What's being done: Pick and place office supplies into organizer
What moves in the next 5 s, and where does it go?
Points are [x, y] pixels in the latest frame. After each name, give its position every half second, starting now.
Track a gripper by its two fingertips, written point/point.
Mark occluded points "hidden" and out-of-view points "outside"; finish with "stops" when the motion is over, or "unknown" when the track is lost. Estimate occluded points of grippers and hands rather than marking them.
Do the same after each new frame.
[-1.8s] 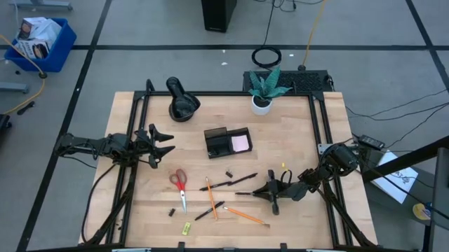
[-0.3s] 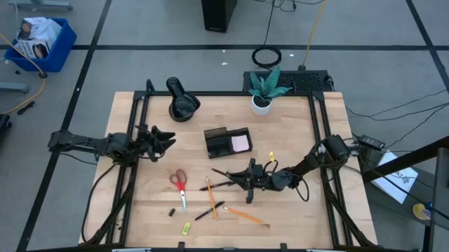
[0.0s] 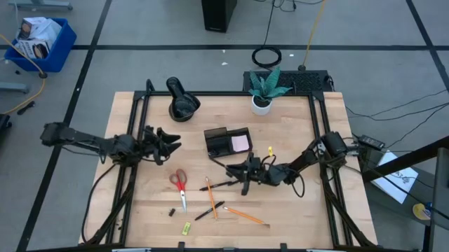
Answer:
black pen: [224, 166] [223, 157] stops
robot's left gripper: [182, 138]/[182, 145] [192, 142]/[193, 149] [206, 146]/[208, 154] [209, 148]/[211, 156] [216, 151]/[218, 159] [216, 151]/[218, 158] stops
robot's right gripper: [226, 167]/[227, 166] [225, 159]/[226, 158] [225, 160]/[225, 159] [225, 160]/[225, 159] [225, 160]/[225, 159] [225, 160]/[225, 159] [225, 160]/[225, 159] [224, 160]/[225, 159] [224, 160]/[225, 158] stops

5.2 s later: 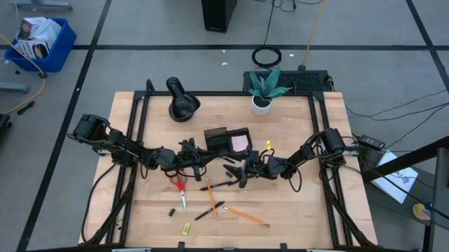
black pen: [220, 156] [217, 147] [211, 135] [207, 126] [210, 130] [213, 133] stops
robot's left gripper: [217, 153]/[217, 154] [215, 143]/[216, 145] [205, 127]/[206, 128] [206, 123]/[207, 125] [210, 127]/[211, 129] [212, 129]/[213, 131] [210, 128]/[214, 134] [212, 140]/[215, 148] [211, 158]/[213, 166] stops
robot's right gripper: [224, 164]/[226, 155] [229, 165]/[231, 154] [235, 166]/[237, 155] [235, 164]/[238, 153] [235, 164]/[237, 153] [235, 164]/[237, 153] [234, 164]/[237, 153] [233, 168]/[235, 156] [233, 173]/[235, 163] [235, 171]/[239, 161] [231, 172]/[236, 163]

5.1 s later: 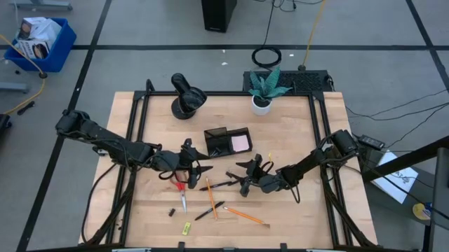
black binder clip: [229, 174] [229, 174] [228, 174] [227, 173] [227, 173] [222, 161] [218, 149] stops
robot's right gripper: [231, 173]/[236, 164] [226, 176]/[230, 166] [226, 174]/[229, 167] [227, 173]/[227, 172] [225, 172]/[225, 172] [222, 159]/[222, 159] [222, 147]/[222, 147] [222, 146]/[222, 146] [221, 147]/[223, 145] [220, 149]/[222, 146] [219, 182]/[219, 178]

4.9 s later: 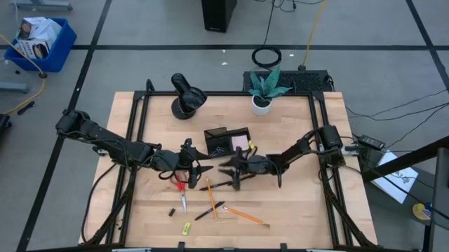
robot's right gripper: [218, 171]/[218, 167] [228, 205]/[227, 202] [250, 227]/[249, 224] [249, 234]/[251, 226] [249, 229]/[251, 221] [250, 225]/[252, 218] [251, 222]/[252, 217] [249, 219]/[251, 214] [246, 221]/[248, 216] [246, 215]/[247, 213] [247, 212]/[247, 212]

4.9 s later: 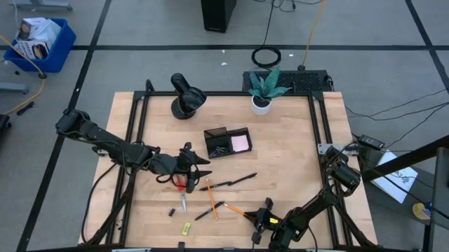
orange pencil: [246, 214] [246, 214] [248, 215] [247, 213] [245, 210] [243, 206] [241, 203] [238, 201] [234, 198] stops
robot's left gripper: [211, 163]/[212, 171] [211, 163]/[212, 171] [211, 163]/[212, 171] [211, 163]/[212, 171] [211, 163]/[212, 171] [211, 163]/[212, 171] [212, 162]/[214, 170] [213, 167]/[214, 174] [211, 174]/[211, 181] [212, 175]/[214, 181] [216, 183]/[218, 189]
robot's right gripper: [247, 212]/[248, 212] [247, 213]/[247, 212] [246, 214]/[246, 214] [246, 213]/[246, 213] [244, 209]/[244, 208] [242, 205]/[242, 205] [241, 202]/[242, 202] [238, 202]/[238, 202] [235, 198]/[235, 197] stops

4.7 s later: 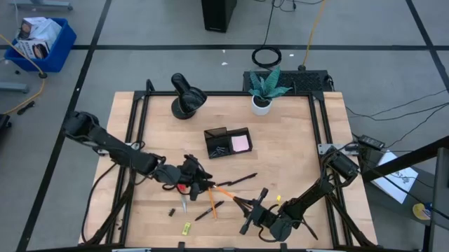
orange pencil: [233, 197] [233, 198] [232, 197] [230, 191] [223, 170] [214, 146] [207, 127] [208, 126] [210, 127] [213, 130] [213, 132]
robot's left gripper: [214, 178]/[215, 184] [217, 184]/[218, 189] [217, 189]/[217, 191] [217, 187]/[218, 188] [212, 166]/[212, 167] [200, 135]/[200, 135] [201, 124]/[202, 125] [204, 122]/[204, 123] [202, 121]/[203, 122] [207, 124]/[208, 125] [208, 127]/[211, 129]
robot's right gripper: [234, 197]/[235, 197] [234, 197]/[234, 197] [233, 198]/[234, 197] [233, 200]/[234, 199] [246, 207]/[246, 206] [249, 204]/[249, 204] stops

